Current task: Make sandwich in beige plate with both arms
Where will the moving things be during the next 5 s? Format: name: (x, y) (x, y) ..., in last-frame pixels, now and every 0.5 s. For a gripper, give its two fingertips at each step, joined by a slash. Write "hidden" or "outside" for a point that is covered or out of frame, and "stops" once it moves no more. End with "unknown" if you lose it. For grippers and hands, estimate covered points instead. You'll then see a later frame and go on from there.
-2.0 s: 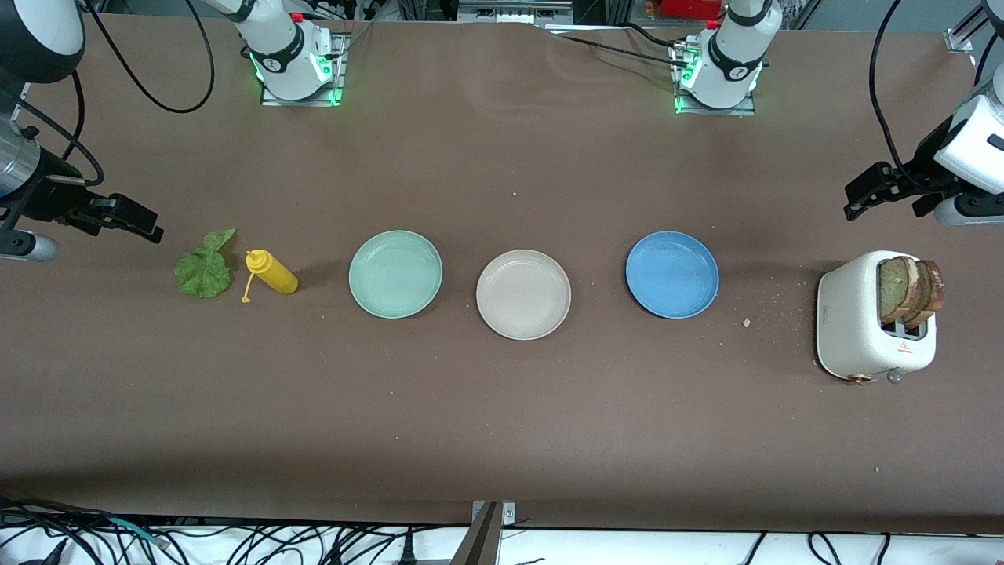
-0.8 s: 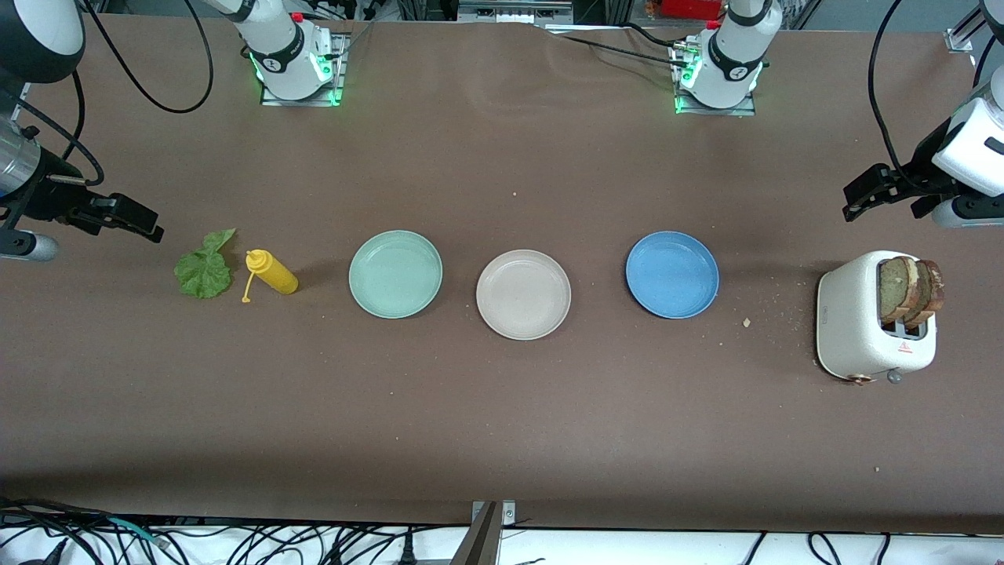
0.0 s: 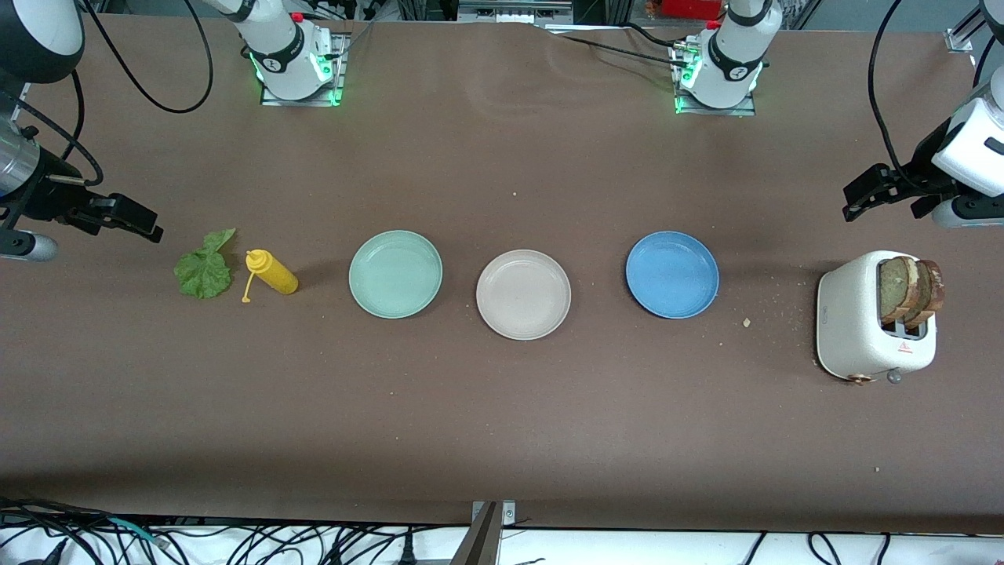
robot's left gripper: (848, 215)/(911, 212) (848, 215)/(911, 212) (848, 215)/(911, 212) (848, 215)/(911, 212) (847, 215)/(911, 212) (847, 215)/(910, 212) (846, 216)/(909, 213) (846, 217)/(909, 214) (844, 221)/(907, 218) (864, 245)/(926, 246) (870, 269)/(927, 273)
robot's right gripper: (100, 230)/(156, 237) (100, 230)/(156, 237) (100, 230)/(156, 237) (98, 230)/(154, 238) (97, 231)/(153, 239) (102, 232)/(157, 239) (103, 233)/(159, 239) (103, 233)/(159, 239) (112, 231)/(169, 231) (121, 239)/(174, 218) (136, 260)/(169, 224)

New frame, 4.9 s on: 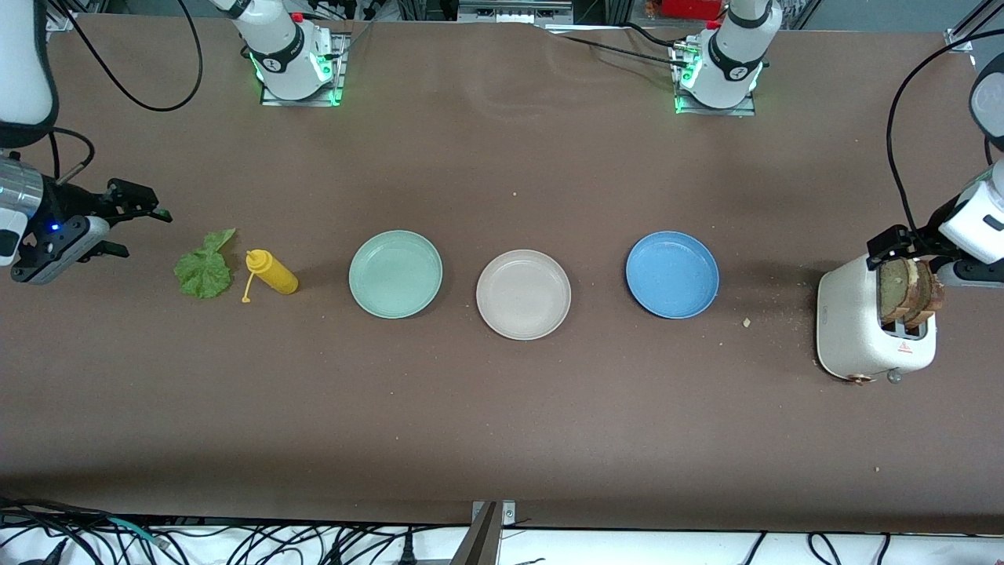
bread slice: (894, 292) (894, 292) (894, 292) (895, 292) (892, 288) (881, 276) (836, 265) (666, 256) (564, 264) (528, 277) (528, 291)
robot's left gripper: (871, 265)/(930, 268) (872, 273)/(927, 280) (869, 281)/(920, 288) (885, 287)/(910, 292) (923, 296)/(930, 298) (977, 269)/(983, 271) (853, 267)/(857, 269) (660, 259)/(663, 260) (570, 269)/(572, 270) (537, 284)/(539, 285) (537, 290)/(551, 299)
robot's right gripper: (129, 252)/(167, 219) (165, 278)/(184, 236) (201, 291)/(212, 249) (227, 294)/(235, 252) (242, 297)/(251, 257) (249, 293)/(258, 252) (250, 292)/(258, 251) (251, 292)/(259, 251) (258, 295)/(266, 254) (264, 296)/(272, 254) (278, 289)/(284, 262)

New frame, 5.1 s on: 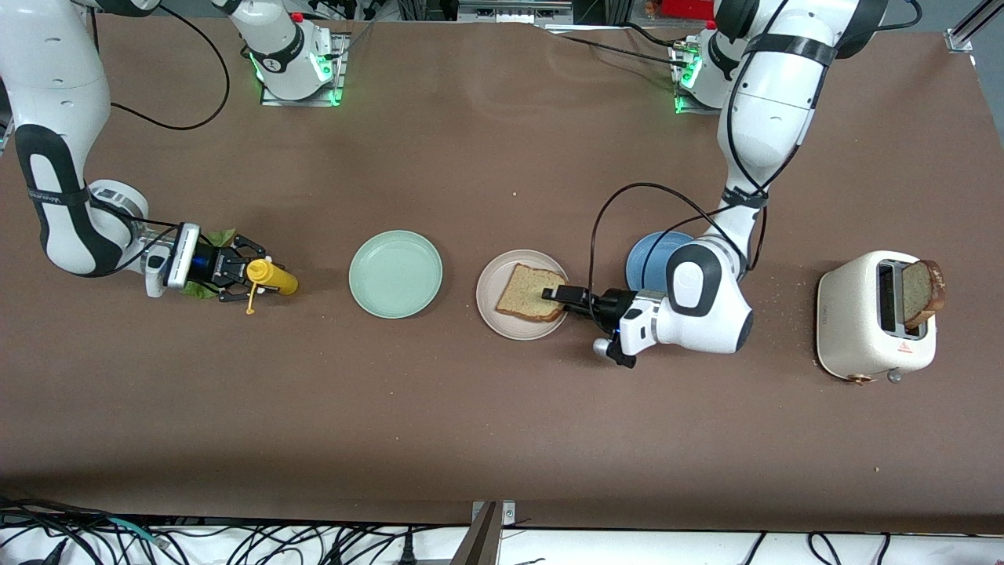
yellow mustard bottle: (271, 276) (273, 289) (278, 308) (298, 312) (332, 302) (373, 286) (414, 270) (439, 262) (457, 264) (467, 272) (438, 285)
robot's left gripper: (542, 294)/(559, 304) (602, 331)/(623, 340) (699, 349)/(731, 356) (766, 339)/(810, 349) (808, 314)/(860, 321) (844, 276)/(902, 283) (863, 252)/(924, 260) (880, 244)/(943, 251) stops
robot's right gripper: (280, 288)/(284, 267) (283, 293)/(285, 287) (288, 312)/(289, 309) (298, 318)/(299, 315) (331, 308)/(332, 305) (377, 294)/(378, 291) (414, 271)/(415, 268) (430, 265)/(431, 262) (449, 265)/(449, 264) (463, 280)/(464, 278) (453, 282)/(454, 280)

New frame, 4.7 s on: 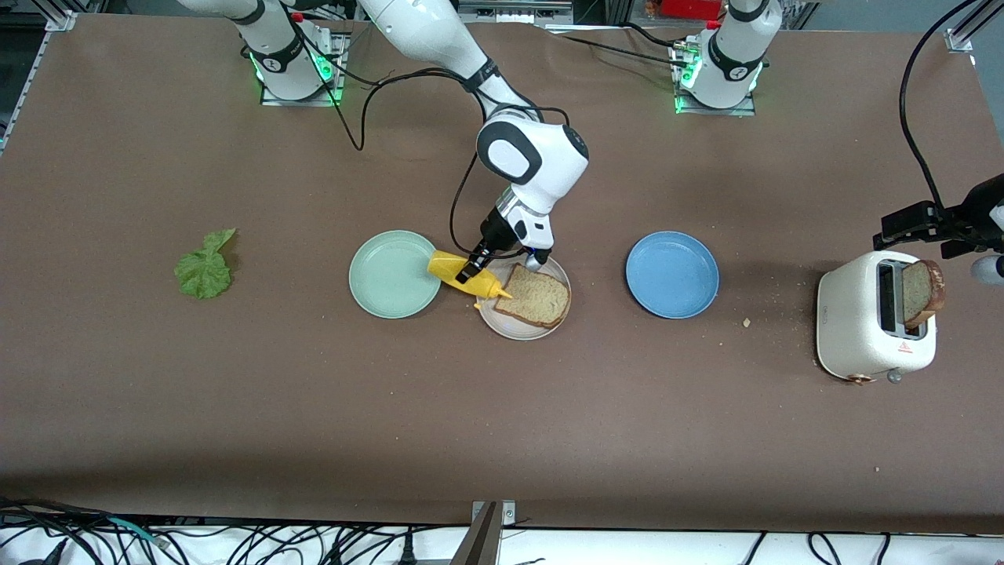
yellow mustard bottle: (467, 276) (415, 293) (362, 309) (274, 315) (231, 305) (239, 280) (254, 276) (258, 271) stops
robot's left gripper: (877, 243)/(941, 251) (880, 243)/(943, 250) (882, 243)/(946, 250) (885, 243)/(948, 250) (863, 249)/(924, 256) (852, 233)/(918, 240) (872, 229)/(942, 233) (882, 229)/(951, 231) (874, 226)/(941, 229) stops
robot's right gripper: (459, 280)/(460, 279) (432, 284)/(433, 282) (331, 297)/(333, 294) (263, 309)/(265, 305) (238, 303)/(239, 300) (249, 282)/(250, 279) (265, 277)/(266, 274) (267, 270)/(267, 267) (269, 266)/(270, 263) (272, 268)/(273, 263) (267, 274)/(271, 255)

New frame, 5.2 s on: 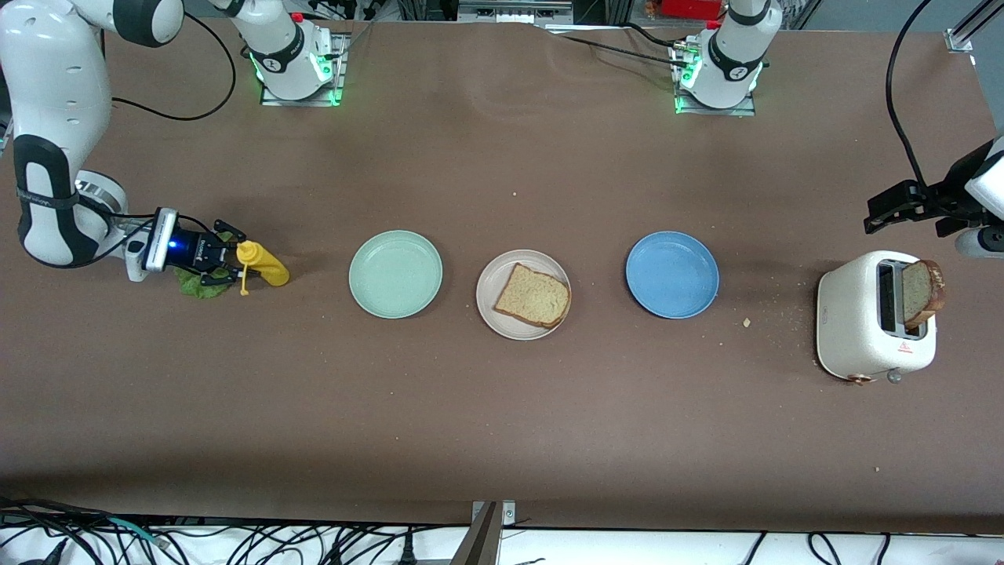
green lettuce leaf: (206, 267) (206, 267) (206, 267) (206, 267) (206, 267) (206, 267) (204, 266) (201, 263) (196, 255) (185, 254) (223, 258)
robot's right gripper: (261, 271)/(265, 251) (231, 265)/(234, 245) (204, 261)/(206, 241) (172, 267)/(180, 239) (137, 269)/(165, 248) (166, 272)/(205, 264) (178, 265)/(216, 260) (182, 258)/(215, 256) (198, 257)/(205, 257) (196, 256)/(201, 256) (162, 241)/(166, 241)

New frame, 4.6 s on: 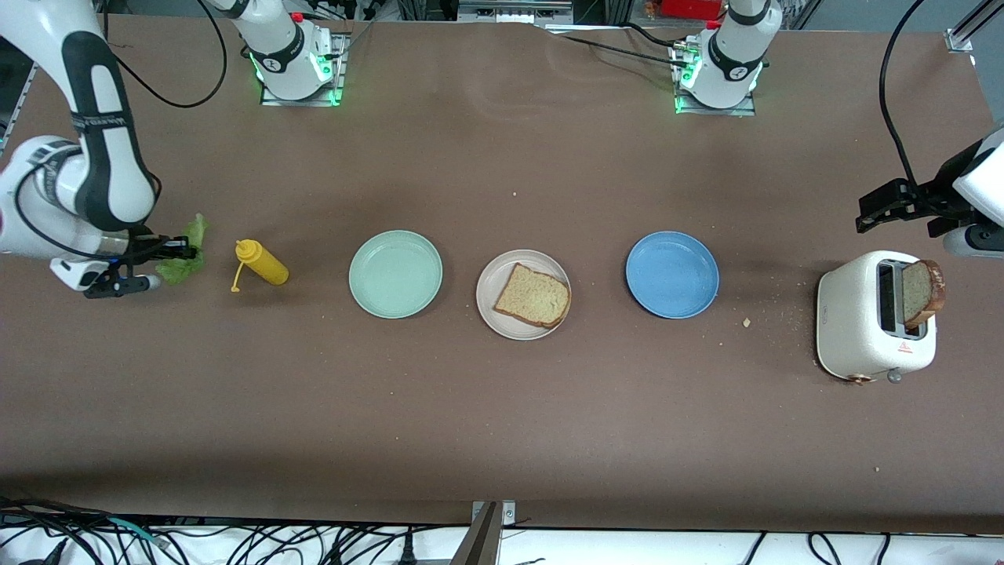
green lettuce leaf: (182, 254) (241, 260) (299, 265) (393, 276) (508, 302) (529, 292) (532, 287) (529, 289) stops
bread slice: (921, 293) (921, 293) (921, 293) (921, 293) (921, 293) (921, 293) (921, 293) (921, 293) (921, 295) (954, 307) (947, 300)
robot's left gripper: (860, 225)/(927, 230) (860, 225)/(927, 230) (860, 226)/(927, 230) (862, 226)/(929, 230) (881, 230)/(948, 230) (921, 252)/(988, 254) (925, 275)/(984, 281) (911, 276)/(957, 282) (920, 282)/(929, 283) (960, 286)/(967, 288) (966, 273)/(974, 275)
robot's right gripper: (187, 254)/(190, 253) (167, 237)/(171, 237) (275, 246)/(278, 247) (396, 278)/(398, 281) (505, 301)/(507, 304) (529, 297)/(530, 300) (533, 284)/(534, 287) (524, 280)/(529, 294) (514, 264)/(528, 302) (422, 230)/(452, 268) (233, 232)/(275, 257)

